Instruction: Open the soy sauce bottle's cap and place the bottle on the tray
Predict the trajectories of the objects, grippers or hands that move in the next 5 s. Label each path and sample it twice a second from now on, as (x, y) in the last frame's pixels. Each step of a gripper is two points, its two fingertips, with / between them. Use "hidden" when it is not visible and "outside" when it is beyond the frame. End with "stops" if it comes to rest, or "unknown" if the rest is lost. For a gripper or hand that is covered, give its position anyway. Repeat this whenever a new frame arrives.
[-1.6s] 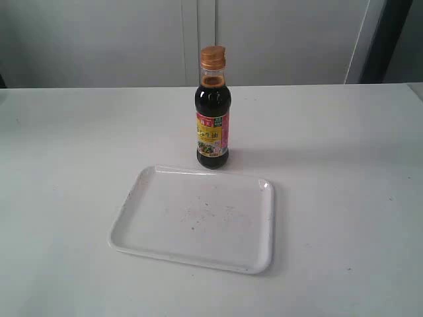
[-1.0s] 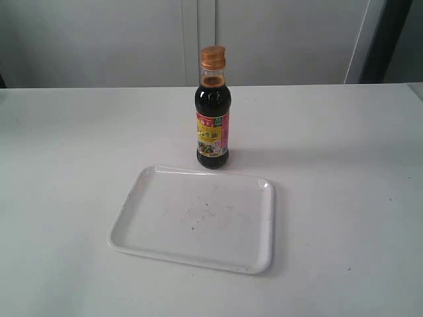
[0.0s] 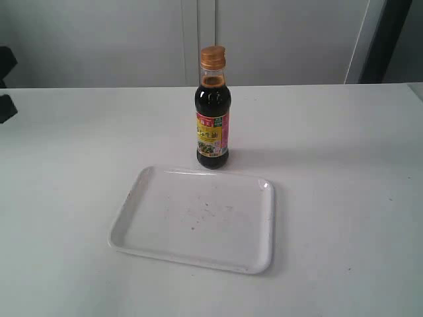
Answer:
robot's left gripper: (7, 48)/(9, 49) (87, 43)/(89, 43) (128, 97)/(130, 98) (163, 133)/(165, 135) (169, 127)/(196, 161) (177, 111)/(208, 138) (196, 108)/(226, 134) (203, 103)/(233, 126) (199, 87)/(231, 108) (202, 86)/(233, 104) (205, 93)/(235, 108)

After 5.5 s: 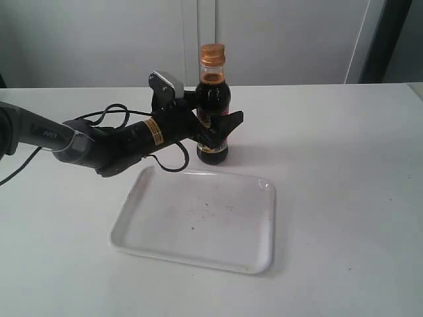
robot's left gripper: (214, 95)/(244, 111) (217, 97)/(242, 111) (219, 98)/(240, 111) stops
robot's right gripper: outside outside outside outside outside outside outside outside (362, 93)/(363, 93) (309, 113)/(309, 113) (278, 102)/(278, 102)

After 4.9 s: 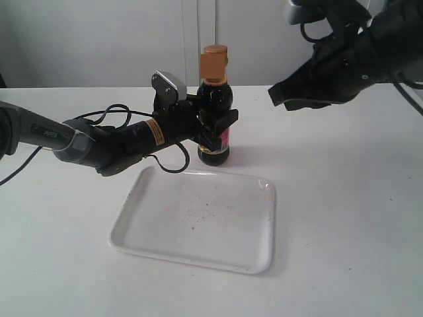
robot's right gripper: (285, 105)/(285, 105) (266, 101)/(266, 101) (261, 95)/(261, 95) (252, 104)/(252, 104) (239, 96)/(239, 96) (226, 75)/(226, 75) (209, 70)/(209, 70) (210, 67)/(210, 67) (211, 64)/(211, 64) (212, 52)/(212, 52) (217, 24)/(217, 24)

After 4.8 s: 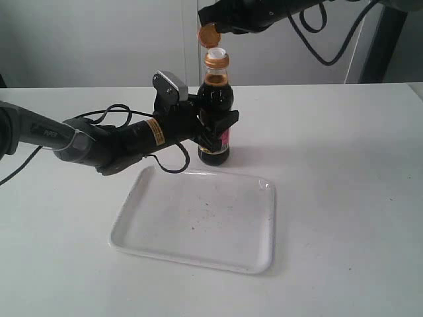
soy sauce bottle with orange flip cap: (215, 104) (215, 104) (216, 104) (215, 104) (214, 104) (215, 104) (218, 90) (216, 89) (216, 114) (219, 138) (215, 137)
robot's left gripper: (221, 100)/(242, 113) (222, 99)/(242, 114) (223, 99)/(243, 114) (221, 98)/(242, 112) (220, 98)/(241, 111) (220, 97)/(241, 111) (224, 85)/(245, 102) (227, 80)/(247, 104) (214, 102)/(233, 131) (228, 132)/(247, 165) (222, 128)/(244, 157)
robot's right gripper: (216, 27)/(216, 27) (228, 40)/(228, 40) (283, 65)/(283, 65) (313, 83)/(313, 83) (313, 83)/(313, 83) (313, 83)/(313, 83) (323, 89)/(323, 89) (359, 87)/(359, 87) (367, 89)/(367, 89) (352, 116)/(352, 116) (345, 126)/(345, 126)

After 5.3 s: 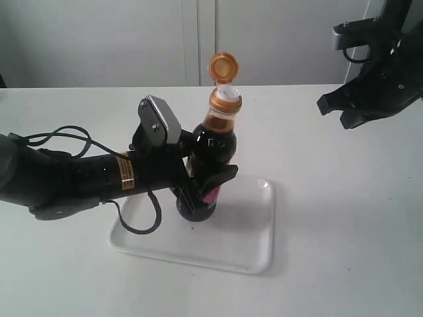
soy sauce bottle with orange flip cap: (211, 147) (217, 137) (222, 150) (219, 152) (208, 154) stops
robot's left gripper: (218, 141)/(240, 167) (222, 132)/(245, 157) (228, 143)/(250, 169) (223, 146)/(243, 173) (217, 148)/(237, 172) (212, 141)/(242, 175) (208, 117)/(241, 148) (195, 91)/(233, 113) (198, 92)/(235, 113) (195, 74)/(234, 95) (199, 46)/(239, 66)
robot's right gripper: (343, 125)/(343, 125) (343, 124)/(343, 124) (342, 124)/(343, 124) (342, 124)/(342, 124) (341, 125)/(341, 125) (341, 125)/(341, 125) (340, 124)/(340, 124) (335, 124)/(336, 124) stops

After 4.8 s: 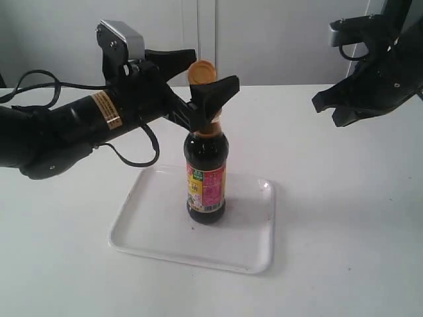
robot's left gripper: (197, 58)/(237, 78) (200, 34)/(241, 57) (195, 33)/(226, 59) (161, 18)/(163, 20) (28, 24)/(31, 26) outside outside/(1, 116) outside outside outside outside
robot's right gripper: (335, 122)/(335, 122) (335, 122)/(335, 122) (335, 122)/(335, 122) (338, 127)/(338, 127) (366, 125)/(366, 125) (412, 109)/(412, 109) (420, 100)/(420, 100) outside outside outside outside

